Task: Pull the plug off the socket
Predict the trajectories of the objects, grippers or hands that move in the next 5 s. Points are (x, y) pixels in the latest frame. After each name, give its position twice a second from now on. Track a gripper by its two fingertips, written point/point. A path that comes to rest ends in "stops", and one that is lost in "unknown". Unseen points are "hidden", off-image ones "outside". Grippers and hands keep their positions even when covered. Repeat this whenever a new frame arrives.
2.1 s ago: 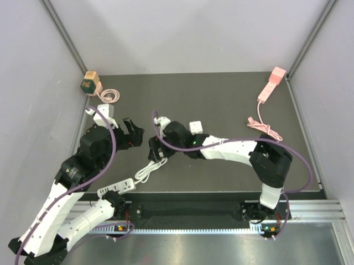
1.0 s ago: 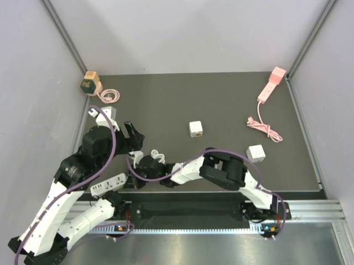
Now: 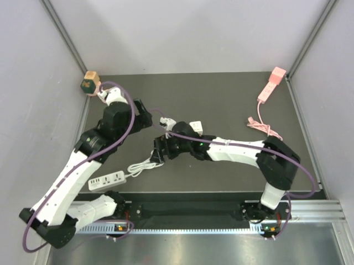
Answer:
robot's left gripper: (131, 122)/(149, 115) (157, 109)/(167, 102) (131, 106)/(140, 100) (116, 104)/(127, 97) (107, 106)/(115, 95) (104, 105)/(112, 94) (104, 106)/(110, 97) (106, 95)/(108, 94) (109, 95)/(110, 95) (117, 104)/(122, 99) (112, 100)/(115, 94)
robot's right gripper: (150, 160)/(162, 153) (173, 146)/(186, 142) (160, 131)/(171, 125) (150, 123)/(160, 119) (142, 94)/(150, 88) (144, 102)/(152, 95) (145, 101)/(153, 94) (145, 98)/(153, 92) (145, 98)/(153, 91) (148, 96)/(156, 89) (147, 95)/(155, 89)

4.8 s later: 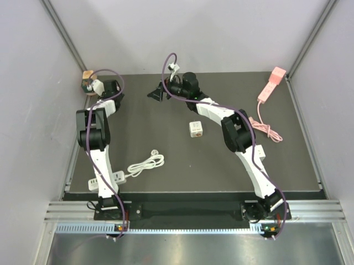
round pink socket: (92, 87) (92, 87) (103, 91) (127, 100) (131, 103) (131, 103) (131, 103) (132, 102) (141, 108) (144, 112) (142, 114)
dark green cube plug: (88, 86) (88, 86) (98, 90) (121, 98) (125, 100) (126, 100) (126, 100) (127, 100) (136, 106) (138, 109) (138, 111)
orange cube plug: (89, 77) (88, 77) (99, 80) (126, 89) (132, 92) (132, 92) (133, 92) (134, 91) (142, 97) (144, 100) (142, 102)
robot's left gripper: (114, 102)/(118, 96) (112, 97)/(113, 95) (118, 104)/(118, 104) (137, 118)/(137, 118) (127, 124)/(138, 115) (114, 102)/(128, 95) (115, 102)/(130, 100) (121, 102)/(132, 102) (130, 109)/(141, 109) (131, 114)/(142, 112) (133, 116)/(145, 113)
robot's right gripper: (148, 95)/(155, 89) (147, 94)/(155, 89) (147, 95)/(155, 89) (148, 96)/(155, 90) (148, 97)/(155, 93) (143, 104)/(149, 102) (142, 103)/(148, 102) (143, 103)/(148, 102) (143, 102)/(147, 102) (148, 109)/(148, 109) (144, 112)/(144, 112)

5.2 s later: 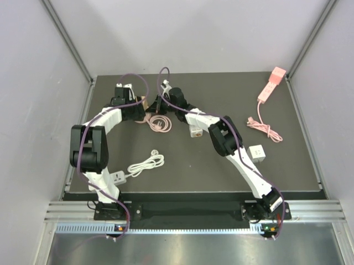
round pink socket: (142, 115) (139, 116) (138, 116) (137, 117) (136, 118) stops
dark green cube plug: (137, 112) (137, 113) (137, 113) (137, 113) (136, 113) (136, 113) hidden hidden (175, 127) (179, 133) (181, 135)
orange cube plug: (142, 103) hidden hidden hidden hidden hidden hidden (132, 109) stops
robot's left gripper: (133, 117)/(145, 114) (133, 118)/(145, 116) (134, 117)/(145, 115) (133, 119)/(144, 116) (132, 119)/(144, 116) (134, 113)/(146, 112) (124, 107)/(136, 103) (128, 114)/(138, 109) (168, 130)/(179, 130) (174, 127)/(185, 127) (176, 126)/(187, 127)
robot's right gripper: (145, 112)/(145, 112) (143, 112)/(143, 112) (143, 112)/(143, 112) (142, 113)/(142, 113) (142, 114)/(142, 114) (142, 114)/(142, 114) (140, 117)/(140, 117) (147, 114)/(147, 114) (199, 86)/(199, 86) (203, 88)/(203, 88) (204, 87)/(204, 87)

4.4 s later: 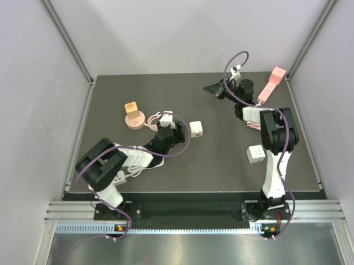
dark green cube plug: (178, 132) (180, 134) (182, 136) (182, 139) stops
robot's left gripper: (172, 129)/(184, 130) (176, 126)/(188, 126) (177, 129)/(188, 129) (174, 133)/(190, 134) (167, 127)/(183, 127) (126, 107)/(142, 101) (119, 110)/(134, 104) (124, 111)/(138, 105) (126, 115)/(137, 110) (126, 117)/(136, 112) (126, 121)/(136, 116)
robot's right gripper: (204, 88)/(204, 88) (204, 88)/(204, 88) (203, 88)/(203, 88) (203, 89)/(203, 89) (202, 89)/(202, 89) (195, 88)/(195, 88) (169, 95)/(169, 95) (155, 100)/(155, 100) (150, 105)/(151, 105) (140, 117)/(140, 117) (137, 119)/(137, 119)

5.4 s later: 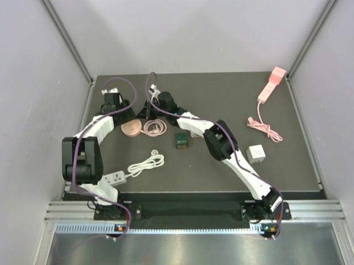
round pink socket: (131, 127) (134, 127) (137, 124) (138, 120) (136, 121) (134, 123) (132, 121) (131, 122) (135, 122) (136, 122) hidden
orange cube plug: hidden hidden hidden (135, 108) (133, 109) (131, 110) (129, 109) hidden hidden hidden (146, 118)
robot's left gripper: (124, 121)/(135, 116) (125, 120)/(136, 116) (133, 119)/(143, 116) (130, 109)/(140, 108) (127, 112)/(138, 110) (126, 113)/(137, 111) (123, 111)/(134, 109) (123, 113)/(133, 110) (137, 110)/(149, 110) (123, 112)/(136, 110) (130, 116)/(143, 116)
robot's right gripper: (135, 119)/(135, 119) (136, 119)/(136, 119) (139, 122)/(139, 122) (140, 123)/(144, 124) (149, 112)/(154, 113) (139, 118)/(142, 118) (135, 117)/(136, 118) (135, 117)/(137, 118) (139, 120)/(142, 121) (138, 119)/(142, 120) (147, 103)/(157, 102)

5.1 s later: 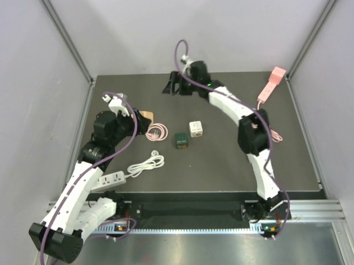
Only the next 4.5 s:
orange cube plug: (146, 118) (186, 145) (192, 150) stops
pink power strip: (269, 89) (269, 89) (269, 89) (269, 89) (269, 89) (269, 89) (269, 89) (265, 89) (254, 93) (246, 100)
pink cube plug: (278, 75) (278, 75) (278, 75) (278, 75) (278, 75) (278, 75) (278, 75) (276, 75) (266, 80) (257, 85)
robot's left gripper: (139, 121)/(150, 120) (179, 144)/(189, 147) (188, 147)/(200, 150) (186, 141)/(204, 145) (187, 142)/(205, 148) (206, 100)/(221, 105) (221, 90)/(227, 93) (224, 97)/(229, 99) (221, 98)/(228, 101) (221, 98)/(228, 100)
robot's right gripper: (162, 93)/(174, 93) (205, 110)/(220, 111) (223, 108)/(240, 109) (224, 121)/(239, 122) (232, 119)/(249, 121) (263, 104)/(279, 114) (257, 97)/(266, 103) (254, 101)/(257, 103) (239, 109)/(239, 109) (231, 102)/(244, 108)

